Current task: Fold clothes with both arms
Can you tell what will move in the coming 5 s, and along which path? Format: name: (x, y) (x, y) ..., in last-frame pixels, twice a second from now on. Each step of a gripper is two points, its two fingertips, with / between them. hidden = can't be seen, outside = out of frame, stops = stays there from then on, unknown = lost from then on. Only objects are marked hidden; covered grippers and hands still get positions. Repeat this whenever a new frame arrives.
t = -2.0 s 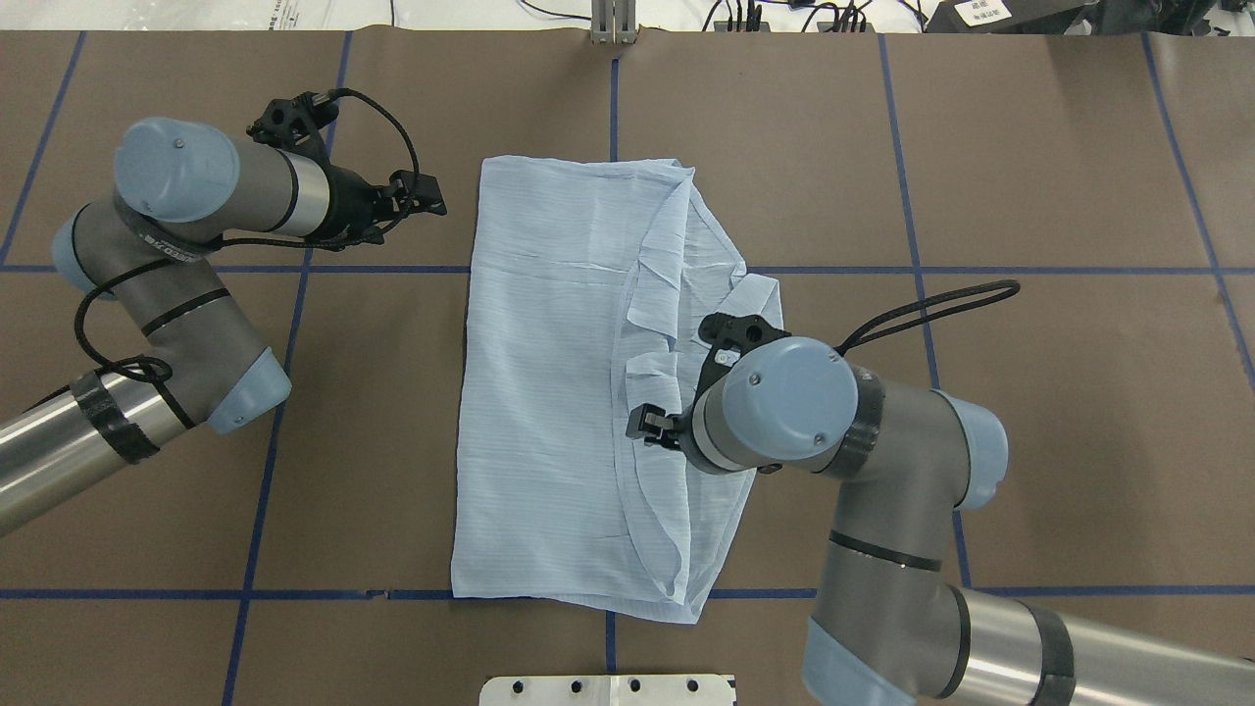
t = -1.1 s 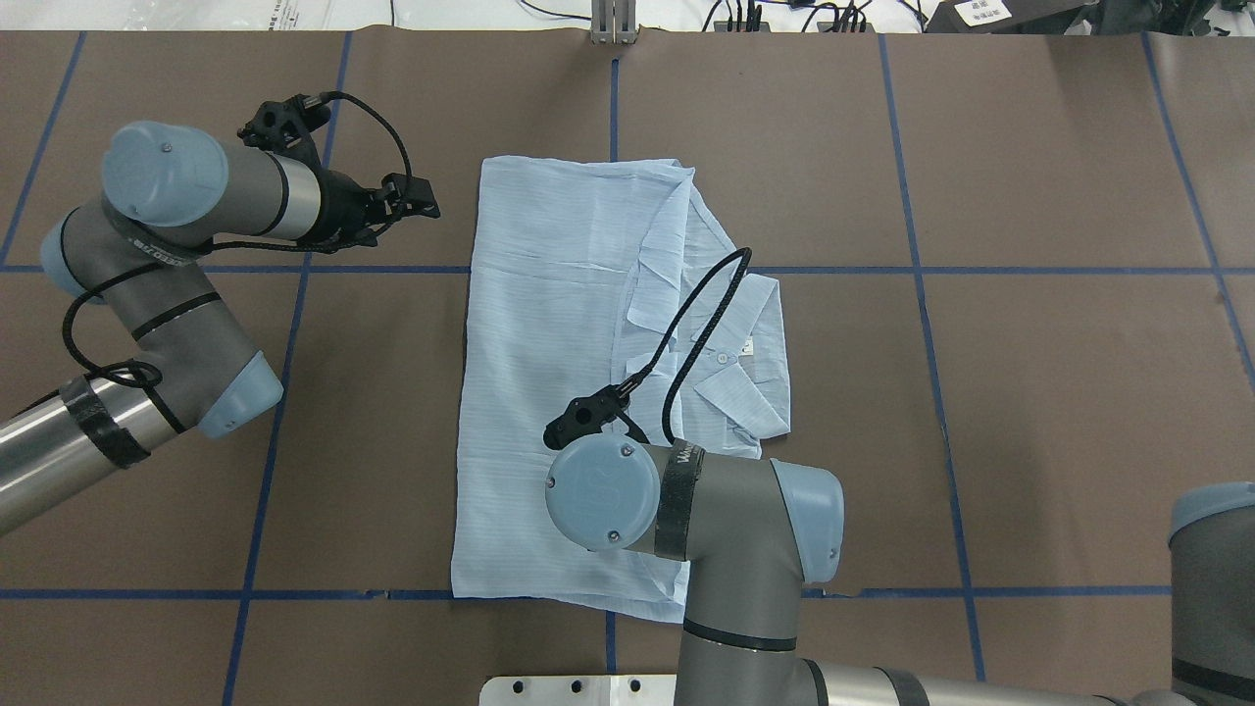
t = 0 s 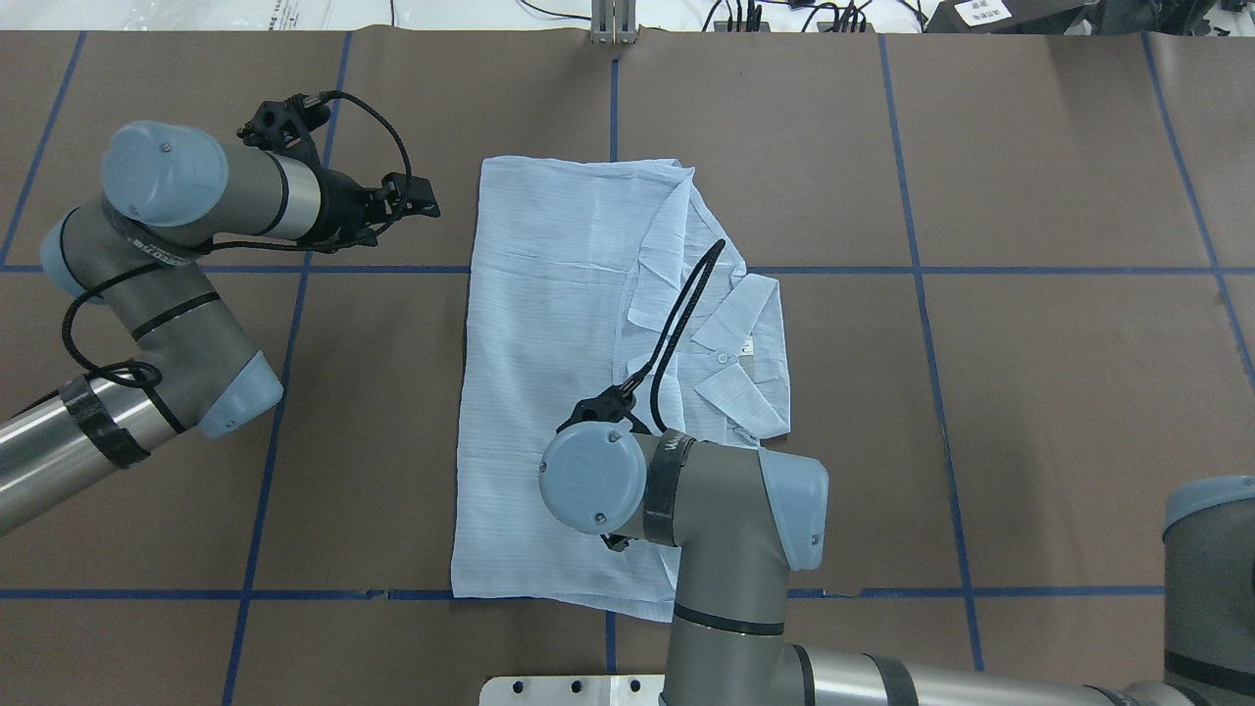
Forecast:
robot's left gripper: (378, 237)/(436, 211) (379, 233)/(436, 207) (378, 229)/(435, 203) (355, 241)/(413, 214) (346, 245)/(404, 219) (346, 246)/(405, 220) (348, 245)/(406, 218) (350, 244)/(410, 216) (349, 241)/(411, 212) (346, 240)/(410, 211) (322, 244)/(388, 217)
robot's right gripper: (647, 525)/(707, 479) (750, 524)/(809, 474) (770, 516)/(832, 464) (700, 501)/(764, 452) (651, 518)/(714, 471) (650, 547)/(711, 498) (668, 552)/(728, 503) (690, 531)/(750, 485) (765, 521)/(826, 476) (801, 535)/(868, 489) (703, 491)/(768, 448)

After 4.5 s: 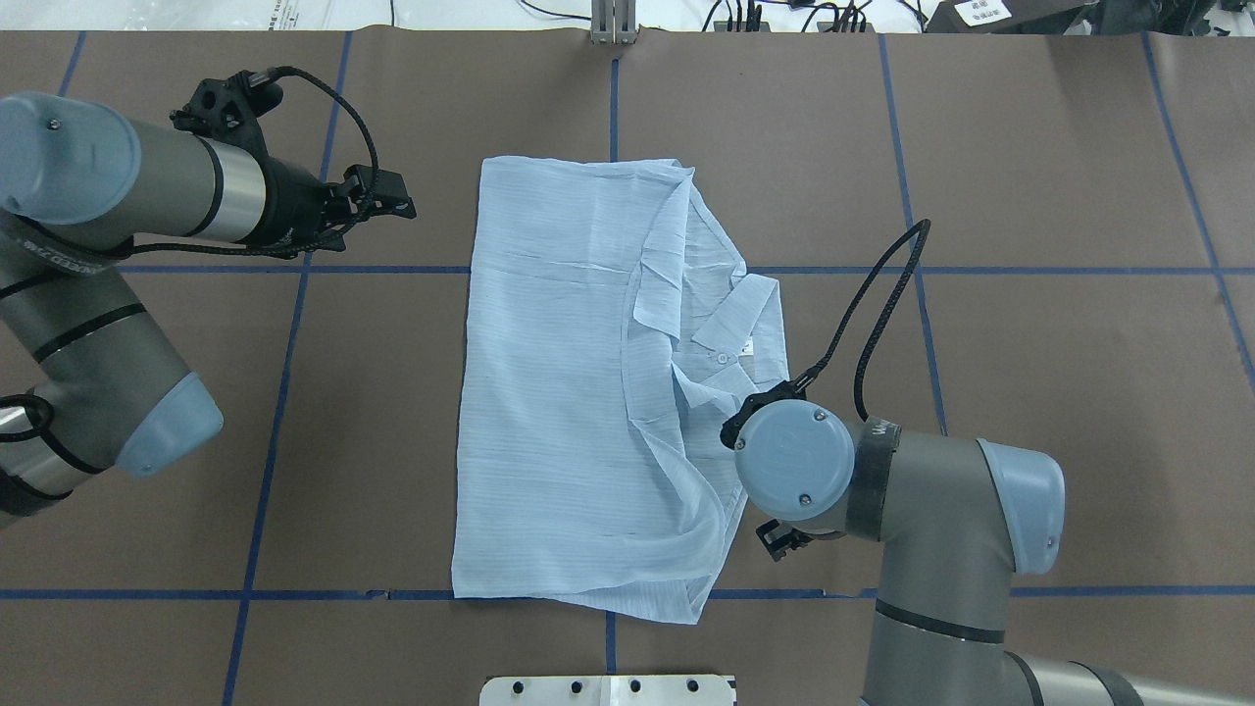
robot's left gripper: (346, 240)/(410, 210) (322, 244)/(388, 217) (309, 246)/(374, 219) (308, 245)/(374, 219) (306, 243)/(373, 216) stops
robot's right gripper: (801, 535)/(867, 489) (703, 491)/(768, 448) (636, 458)/(699, 418) (653, 460)/(715, 422) (695, 469)/(758, 429) (789, 493)/(855, 452) (771, 489)/(844, 457) (685, 515)/(763, 540) (664, 521)/(711, 584) (666, 530)/(702, 591) (659, 538)/(696, 601)

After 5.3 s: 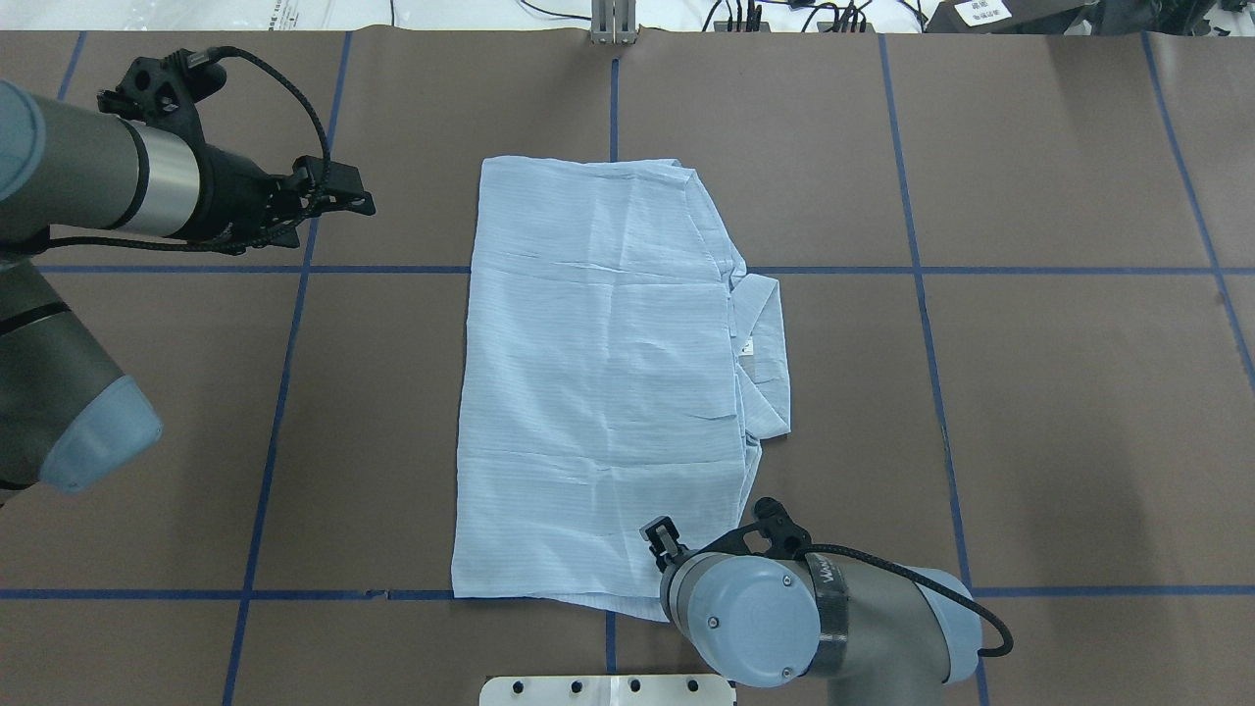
robot's left gripper: (300, 236)/(369, 207) (300, 235)/(369, 206) (299, 235)/(369, 206) (298, 233)/(367, 203) (301, 237)/(369, 205) (385, 325)/(450, 282) (447, 482)/(507, 429) (449, 602)/(504, 552) (455, 610)/(499, 572) stops
robot's right gripper: (660, 549)/(697, 612) (662, 560)/(702, 625) (666, 564)/(700, 619) (680, 585)/(682, 588) (680, 577)/(681, 578) (690, 572)/(690, 573) stops

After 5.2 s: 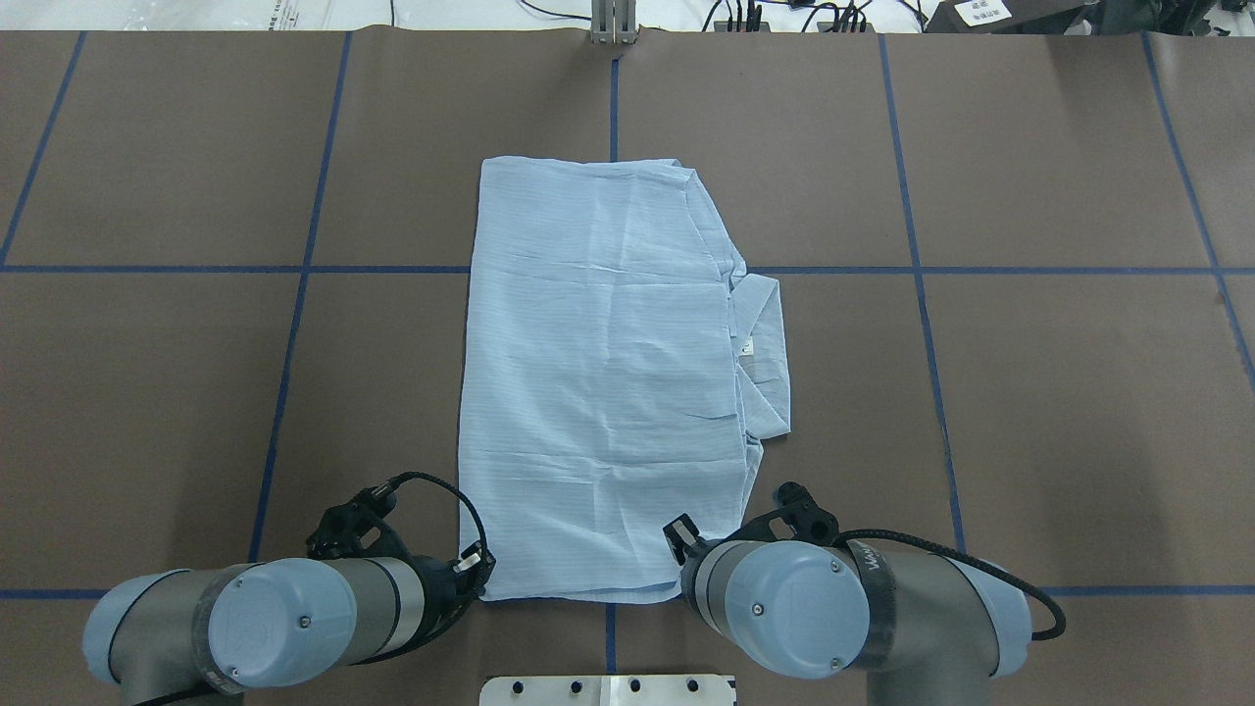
light blue shirt: (608, 382) (613, 385) (613, 368) (611, 341) (610, 316) (610, 295) (610, 280) stops
robot's left gripper: (471, 591)/(483, 580) (491, 583)/(492, 582) (485, 549)/(486, 548) (478, 417)/(479, 416) (479, 298)/(479, 298) (479, 204)/(479, 204) (471, 178)/(471, 178) (455, 176)/(469, 162) (421, 171)/(441, 157) (249, 167)/(274, 164) outside/(36, 163)
robot's right gripper: (691, 572)/(691, 572) (688, 573)/(689, 574) (703, 536)/(703, 537) (696, 405)/(697, 405) (676, 299)/(676, 300) (657, 209)/(658, 209) (656, 181)/(656, 181) (656, 169)/(672, 184) (718, 126)/(773, 161) (902, 126)/(965, 153) (1134, 155)/(1205, 164)

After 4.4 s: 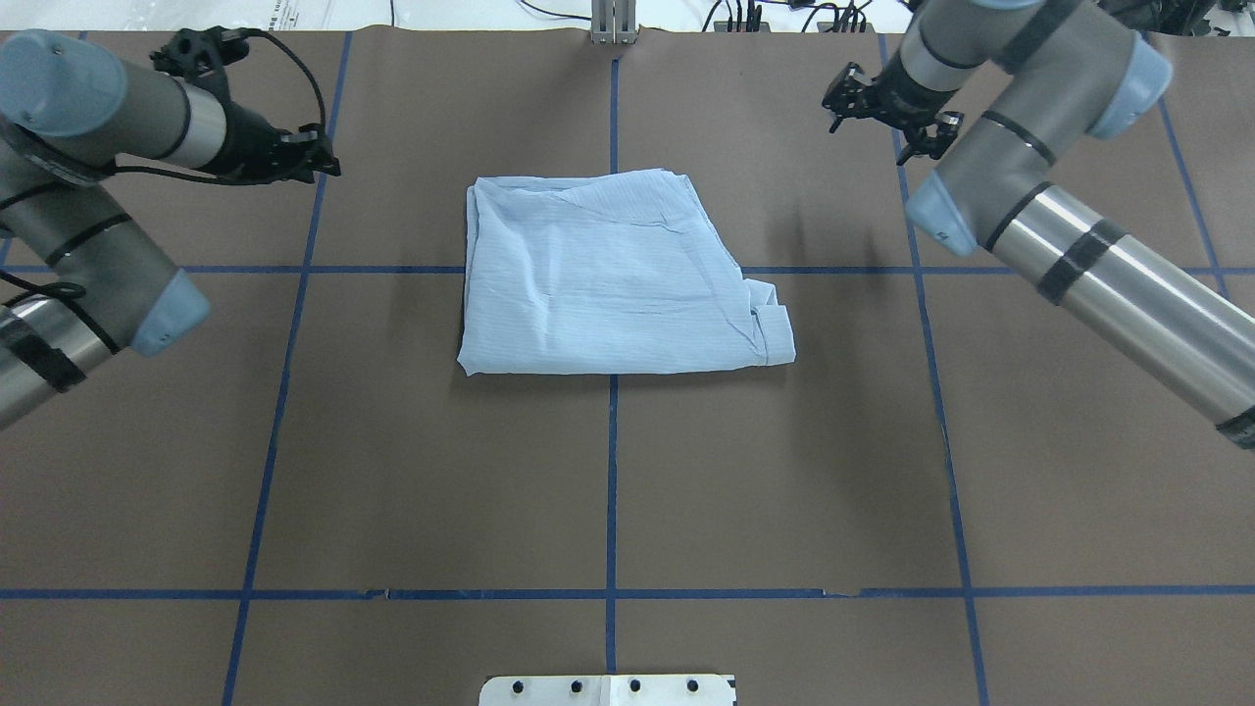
robot's left gripper: (307, 174)/(331, 168) (52, 139)/(96, 147) outside outside outside outside outside outside outside outside outside
robot's right gripper: (844, 128)/(906, 157) (1070, 147)/(1140, 161) outside outside outside outside outside outside outside outside outside

